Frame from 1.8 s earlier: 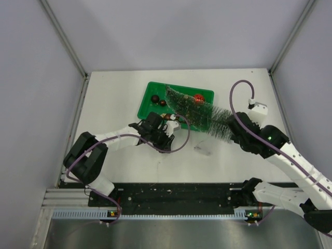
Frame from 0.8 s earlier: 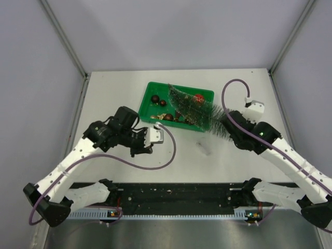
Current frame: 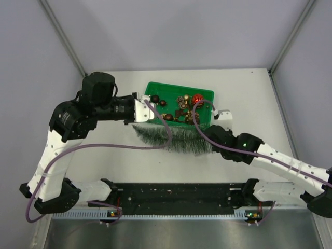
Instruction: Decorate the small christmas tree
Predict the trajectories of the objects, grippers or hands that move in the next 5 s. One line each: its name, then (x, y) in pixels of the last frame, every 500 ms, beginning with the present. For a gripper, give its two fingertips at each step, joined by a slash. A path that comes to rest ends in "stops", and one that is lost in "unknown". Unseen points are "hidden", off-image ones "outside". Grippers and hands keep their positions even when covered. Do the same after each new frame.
small frosted christmas tree: (176, 138) (173, 146) (173, 150) (183, 138) (182, 108) (184, 102) (180, 111) (172, 138) (174, 141) (181, 131) (188, 114)
wire string lights with clear battery box: (200, 153) (191, 174) (191, 183) (202, 170) (196, 163) (197, 145) (193, 157) (196, 158) (186, 176) (189, 172) (204, 144)
robot's left gripper: (153, 111)/(153, 111) (150, 109)/(150, 109) (142, 111)/(142, 111) (140, 114)/(140, 114) (142, 116)/(142, 116) (139, 121)/(139, 121) (135, 116)/(135, 116) (141, 113)/(141, 114) (138, 115)/(142, 137) (121, 95)/(135, 117) (135, 122)/(144, 142)
robot's right gripper: (216, 141)/(220, 140) (212, 145)/(216, 144) (218, 145)/(221, 143) (225, 142)/(228, 141) (220, 126)/(223, 127) (226, 121)/(230, 123) (228, 125)/(233, 125) (216, 131)/(221, 129) (217, 131)/(222, 129) (225, 129)/(231, 128) (235, 124)/(241, 125)

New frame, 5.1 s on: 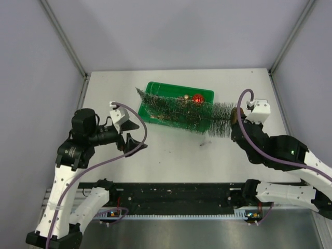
small frosted christmas tree: (189, 113) (187, 111) (185, 109) (184, 108) (187, 105) (192, 101) (189, 99) (186, 97) (183, 96) (176, 95) (171, 95)
wire string lights with clear battery box: (205, 143) (201, 149) (197, 155) (192, 151) (196, 147) (201, 145) (202, 141) (200, 144) (197, 148) (190, 148) (186, 148)
robot's left gripper: (138, 127)/(147, 144) (148, 120)/(155, 131) (152, 119)/(158, 126) (155, 122)/(155, 122) (147, 126)/(152, 130) (146, 133)/(153, 139) (155, 126)/(163, 137) (154, 123)/(160, 129) (155, 127)/(157, 128) (154, 120)/(160, 126) (153, 115)/(157, 121)
robot's right gripper: (235, 124)/(241, 124) (232, 121)/(237, 122) (230, 120)/(235, 121) (229, 122)/(234, 122) (233, 121)/(238, 122) (237, 118)/(242, 119) (231, 116)/(236, 117) (226, 116)/(231, 117) (228, 116)/(233, 117) (221, 118)/(225, 119) (213, 121)/(217, 122)

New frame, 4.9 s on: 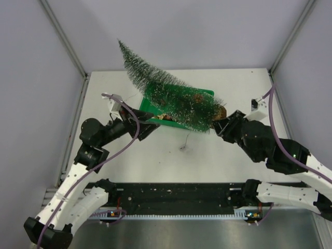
small frosted christmas tree: (171, 94) (171, 96) (186, 89) (182, 104) (179, 116) (178, 126) (181, 128) (176, 87) (167, 100) (167, 132) (170, 136)
wire string lights with clear battery box: (185, 149) (190, 144) (191, 147) (196, 141) (198, 149) (198, 166) (204, 177) (196, 137) (182, 144) (187, 158) (183, 174)
robot's left gripper: (153, 114)/(159, 123) (152, 116)/(152, 117) (148, 124)/(148, 124) (122, 131)/(122, 131) (129, 111)/(129, 111) (147, 87)/(147, 87) (141, 90)/(141, 90) (139, 111)/(139, 111) (143, 122)/(143, 123) (138, 117)/(138, 117) (141, 122)/(141, 122)
robot's right gripper: (214, 121)/(217, 122) (212, 122)/(215, 124) (227, 116)/(231, 118) (232, 118)/(238, 119) (212, 128)/(217, 127) (205, 135)/(210, 133) (227, 127)/(230, 126) (218, 113)/(222, 115) (209, 116)/(215, 117) (206, 132)/(211, 131) (214, 131)/(219, 130)

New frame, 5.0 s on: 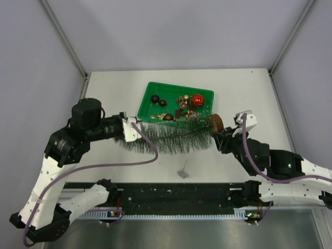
small frosted christmas tree: (170, 136) (178, 135) (186, 134) (178, 137) (174, 135) (178, 96) (170, 102) (161, 110) (157, 115) (159, 120) (153, 122)
wire string lights with clear battery box: (183, 174) (198, 162) (199, 171) (196, 165) (195, 172) (200, 147) (192, 155) (184, 164) (179, 167) (180, 175) (175, 173)
robot's left gripper: (141, 122)/(141, 122) (146, 121)/(147, 124) (140, 108)/(145, 124) (112, 67)/(133, 91) (105, 58)/(129, 81) (103, 63)/(127, 81) (127, 101)/(141, 123) (120, 107)/(136, 124) (125, 101)/(137, 121) (129, 104)/(140, 121) (133, 111)/(136, 118)
robot's right gripper: (214, 131)/(219, 130) (224, 131)/(229, 130) (231, 132)/(235, 131) (226, 135)/(231, 134) (223, 133)/(228, 132) (226, 114)/(231, 115) (199, 113)/(202, 115) (188, 130)/(190, 132) (185, 144)/(186, 145) (180, 147)/(182, 148) (170, 148)/(172, 150)

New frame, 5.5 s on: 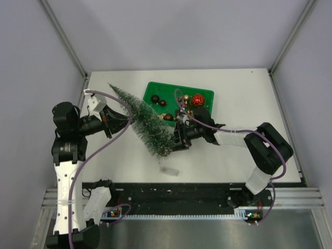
small frosted christmas tree: (148, 124) (139, 124) (134, 123) (134, 122) (134, 123) (136, 123) (137, 125) (137, 125) stops
green plastic tray of ornaments: (176, 106) (176, 106) (176, 106) (176, 106) (179, 108) (188, 112) stops
dark brown bauble: (155, 99) (155, 99) (155, 99) (155, 99) (157, 101) (164, 107) (164, 107) (164, 107) (163, 107) (163, 106) (168, 103)
robot's left gripper: (133, 119)/(133, 119) (131, 124)/(131, 124) (124, 120)/(124, 120) (123, 119)/(123, 119) (126, 121)/(126, 121) (130, 121)/(130, 121) (131, 121)/(131, 121) (131, 124)/(131, 124) (129, 127)/(129, 127) (126, 126)/(127, 126) (126, 126)/(126, 126)
robot's right gripper: (166, 147)/(169, 150) (173, 141)/(181, 146) (184, 115)/(195, 117) (199, 117)/(212, 118) (213, 125)/(219, 125) (225, 128)/(236, 130) (189, 92)/(204, 92) (167, 105)/(179, 101) (157, 106)/(168, 102) (160, 108)/(166, 105) (164, 103)/(171, 100)

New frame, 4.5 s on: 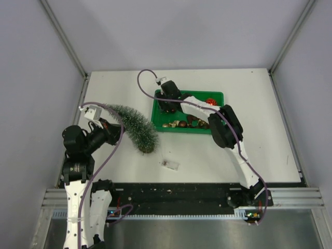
dark brown bauble: (163, 106) (168, 103) (152, 105) (141, 107) (138, 106) (141, 110) (140, 108) (139, 108) (138, 109) (140, 112) (146, 115)
robot's right gripper: (160, 108)/(166, 105) (164, 103)/(171, 101) (150, 103)/(155, 101) (138, 105)/(143, 104) (135, 104)/(139, 103) (140, 109)/(144, 109) (138, 106)/(142, 106) (136, 105)/(140, 105) (134, 106)/(139, 107) (138, 109)/(143, 110) (145, 111)/(151, 112)

